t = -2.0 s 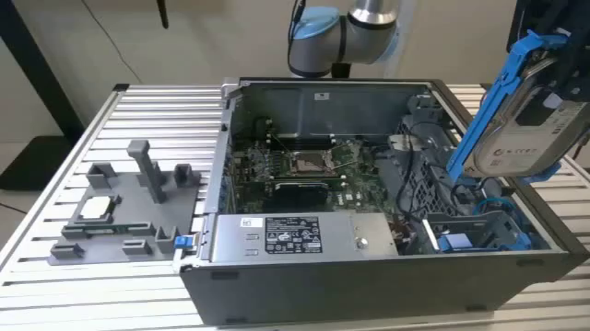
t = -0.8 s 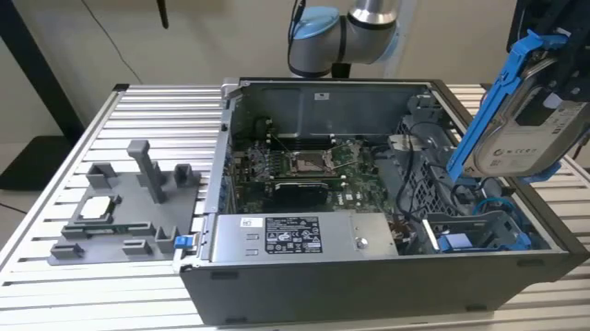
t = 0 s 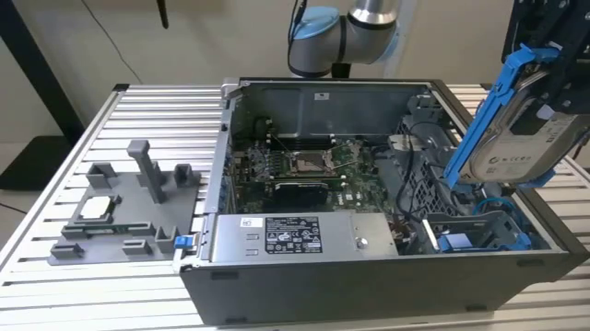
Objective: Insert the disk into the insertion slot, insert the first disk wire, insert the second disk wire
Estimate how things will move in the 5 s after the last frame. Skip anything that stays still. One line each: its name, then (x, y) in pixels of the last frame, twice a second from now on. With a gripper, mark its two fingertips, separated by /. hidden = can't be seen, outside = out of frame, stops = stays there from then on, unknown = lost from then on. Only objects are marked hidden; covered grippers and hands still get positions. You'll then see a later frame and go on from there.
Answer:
hard disk in blue caddy: (531, 123) (527, 130) (525, 134) (523, 139) (520, 143) (517, 148) (515, 153) (511, 159) (507, 165) (504, 171) (502, 176)
gripper: (512, 126)/(512, 126) (508, 132)/(508, 132) (506, 136)/(506, 136) (504, 140)/(504, 140) (502, 145)/(502, 145) (500, 150)/(500, 150) (497, 154)/(497, 154) (495, 159)/(495, 159) (492, 164)/(492, 164) (490, 170)/(490, 170) (488, 176)/(488, 176)

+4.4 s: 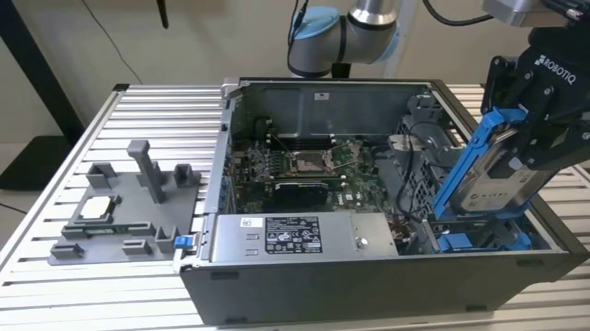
hard disk in blue caddy: (504, 170) (502, 175) (500, 181) (499, 185) (499, 183) (499, 182) (500, 181) (500, 178) (500, 175) (504, 177) (504, 181)
gripper: (490, 169)/(490, 169) (489, 175)/(489, 175) (486, 180)/(486, 180) (484, 183)/(484, 183) (480, 187)/(480, 187) (477, 191)/(477, 191) (480, 186)/(480, 186) (488, 176)/(488, 176) (486, 175)/(486, 175) (491, 175)/(491, 175) (490, 181)/(490, 181)

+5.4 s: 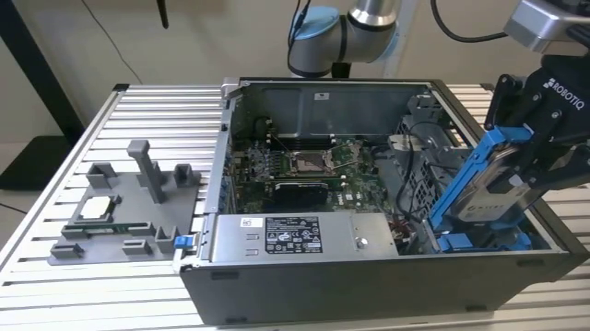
hard disk in blue caddy: (503, 185) (503, 186) (502, 187) (503, 188) (505, 189) (506, 191) (505, 192) (502, 194) (498, 197) (494, 200) (490, 203)
gripper: (489, 182)/(489, 182) (487, 186)/(487, 186) (486, 188)/(486, 188) (487, 187)/(487, 187) (489, 185)/(489, 185) (493, 189)/(493, 189) (492, 190)/(492, 190) (489, 193)/(489, 193) (484, 194)/(484, 194) (478, 194)/(478, 194) (475, 197)/(475, 197)

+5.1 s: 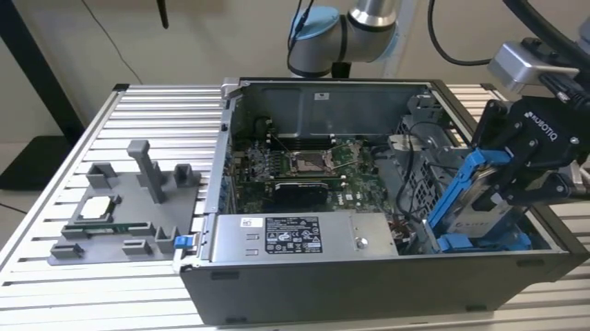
hard disk in blue caddy: (490, 204) (482, 214) (474, 224) (466, 234) (459, 244) stops
gripper: (475, 197)/(475, 197) (466, 163)/(501, 221) (469, 158)/(504, 216) (472, 155)/(507, 212) (472, 150)/(505, 207) (469, 148)/(501, 204) (468, 146)/(500, 201) (465, 144)/(496, 198) stops

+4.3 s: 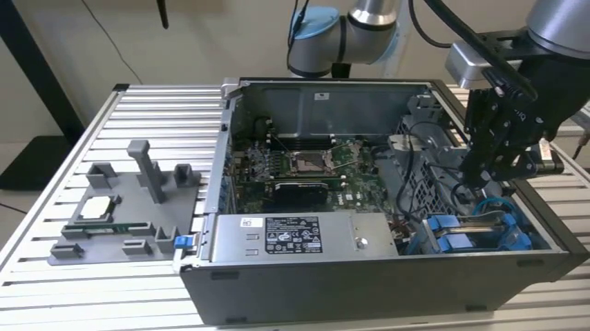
gripper: (461, 145)/(492, 199) (463, 146)/(494, 199) (460, 146)/(491, 200) (460, 146)/(491, 199) (470, 177)/(470, 177) (470, 177)/(470, 177) (471, 178)/(471, 178) (474, 179)/(474, 179) (477, 181)/(477, 181) (480, 183)/(480, 183) (483, 185)/(483, 185)

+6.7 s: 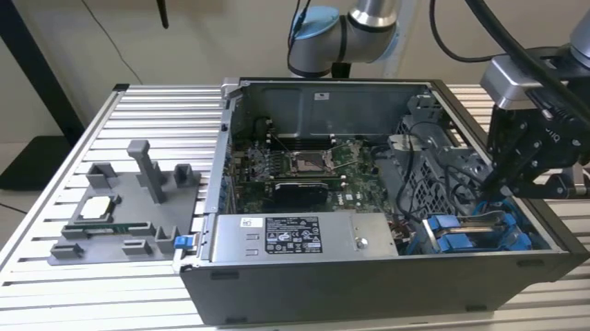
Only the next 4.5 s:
gripper: (490, 194)/(490, 194) (490, 196)/(490, 196) (491, 198)/(491, 198) (492, 200)/(492, 200) (493, 200)/(493, 200) (494, 201)/(494, 201) (494, 203)/(494, 203) (493, 205)/(493, 205) stops

